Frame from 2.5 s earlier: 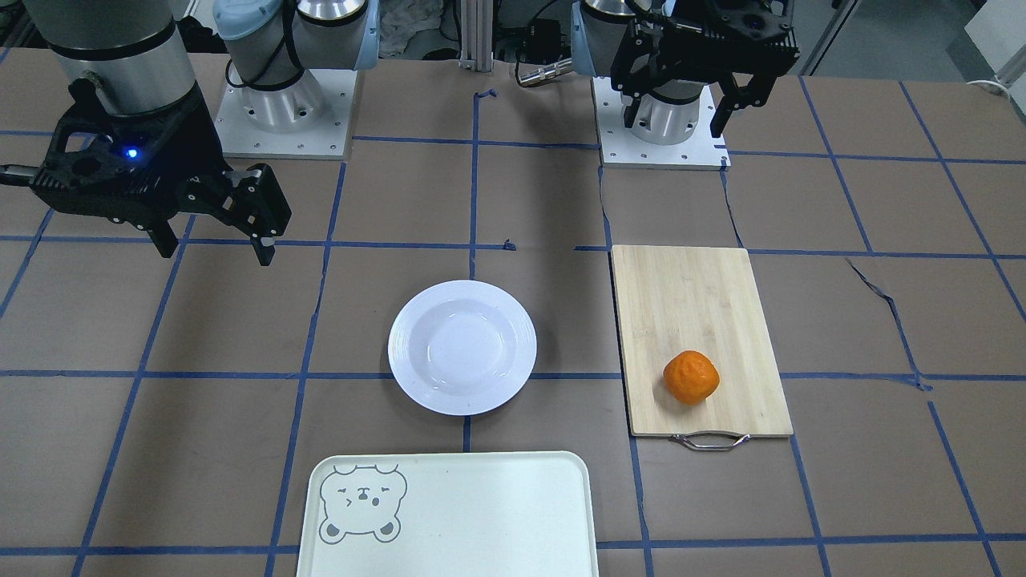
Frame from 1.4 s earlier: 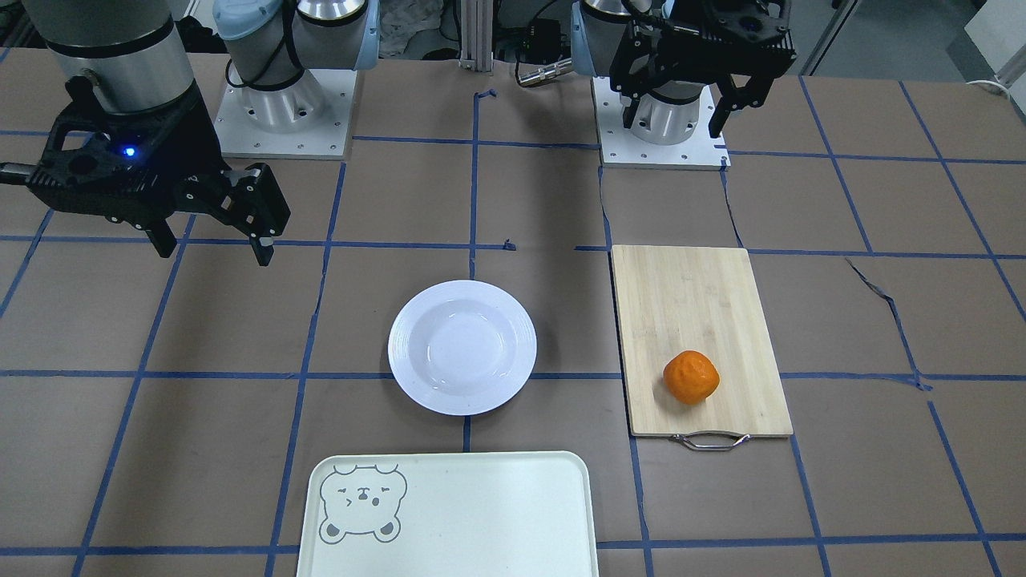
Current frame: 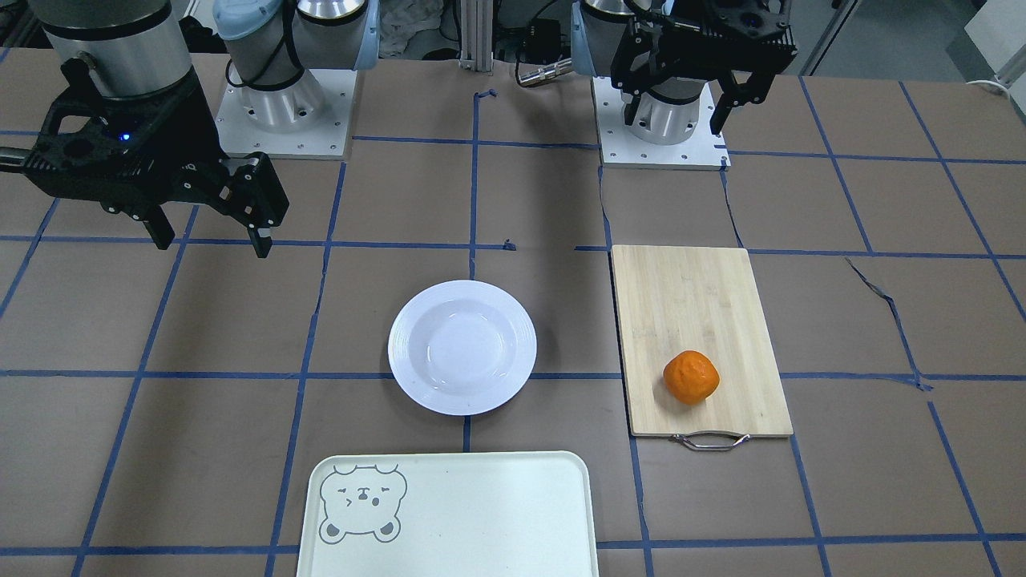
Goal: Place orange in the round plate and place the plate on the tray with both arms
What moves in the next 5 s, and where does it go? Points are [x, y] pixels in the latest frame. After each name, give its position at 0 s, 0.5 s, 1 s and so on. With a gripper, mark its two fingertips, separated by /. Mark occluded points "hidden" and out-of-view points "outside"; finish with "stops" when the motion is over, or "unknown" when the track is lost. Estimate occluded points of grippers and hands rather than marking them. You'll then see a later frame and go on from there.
orange: [691, 377] [691, 377] [691, 377] [691, 377] [691, 377] [691, 377] [691, 378] [655, 371] [600, 360] [545, 349] [500, 342]
robot's left gripper: [715, 125]/[633, 118] [715, 125]/[633, 118] [713, 151]/[633, 145] [726, 277]/[650, 272] [729, 359]/[661, 348] [742, 354]/[680, 354] [729, 347]/[673, 357] [721, 358]/[677, 366] [693, 357]/[649, 367] [591, 330]/[551, 351] [496, 307]/[461, 331]

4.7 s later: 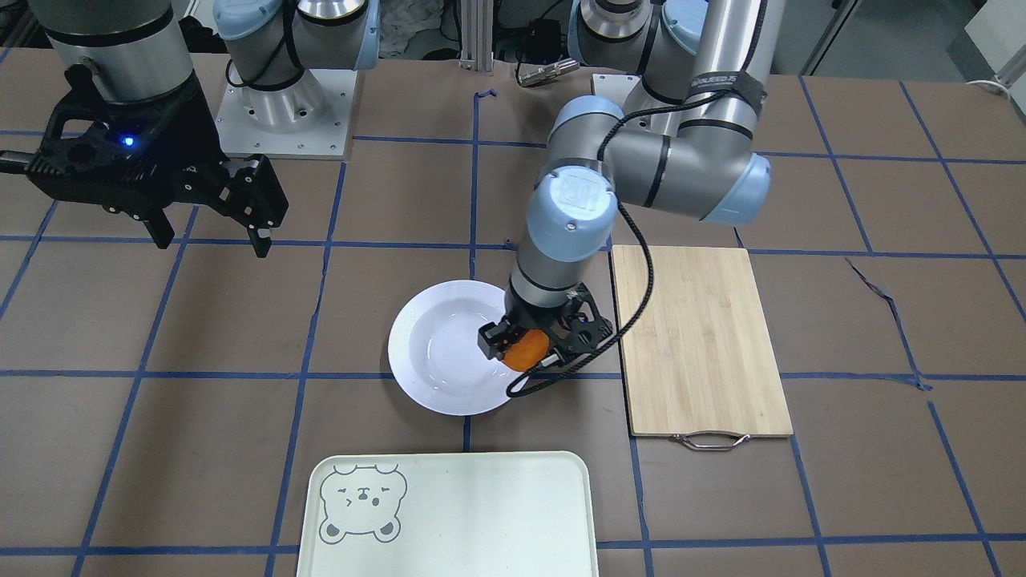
orange: [524, 345] [485, 340] [460, 337] [460, 337] [460, 337] [460, 337] [460, 337] [460, 337] [460, 337] [463, 337] [466, 353]
robot's left gripper: [543, 318]/[505, 342] [489, 304]/[453, 328] [507, 307]/[454, 328] [583, 286]/[514, 296] [642, 207]/[563, 204] [657, 170]/[574, 160] [674, 213]/[594, 205] [687, 206]/[607, 200] stops
robot's right gripper: [263, 251]/[173, 243] [263, 251]/[173, 243] [263, 251]/[173, 243] [264, 251]/[174, 244] [271, 261]/[184, 254] [333, 291]/[264, 285] [390, 318]/[335, 318] [419, 327]/[371, 329] [432, 335]/[387, 337] [431, 339]/[401, 341] [421, 344]/[414, 344]

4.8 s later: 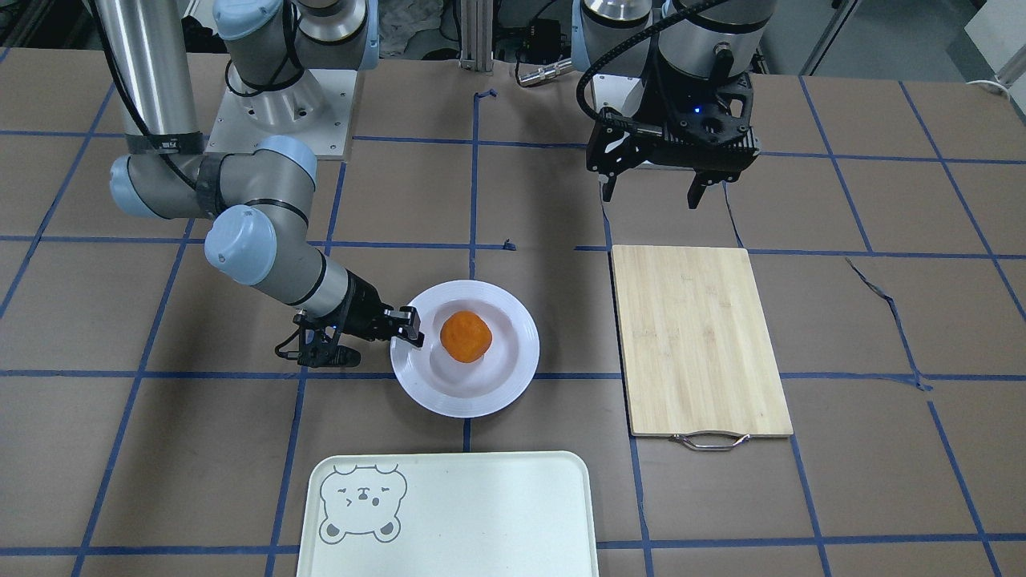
orange: [467, 337] [464, 384] [462, 431] [460, 478] [463, 502] [466, 525] [467, 544] stops
round white plate: [465, 348] [450, 395] [435, 442] [421, 489] [426, 507] [433, 525] [437, 539] stops
robot's right gripper: [425, 341]/[410, 342] [417, 354]/[413, 354] [399, 384]/[396, 384] [377, 466]/[375, 465] [366, 563]/[363, 562] [382, 545]/[380, 544] [385, 543]/[370, 536] [337, 534]/[286, 514] [301, 415]/[229, 397] [321, 255]/[236, 247] [308, 211]/[219, 210]

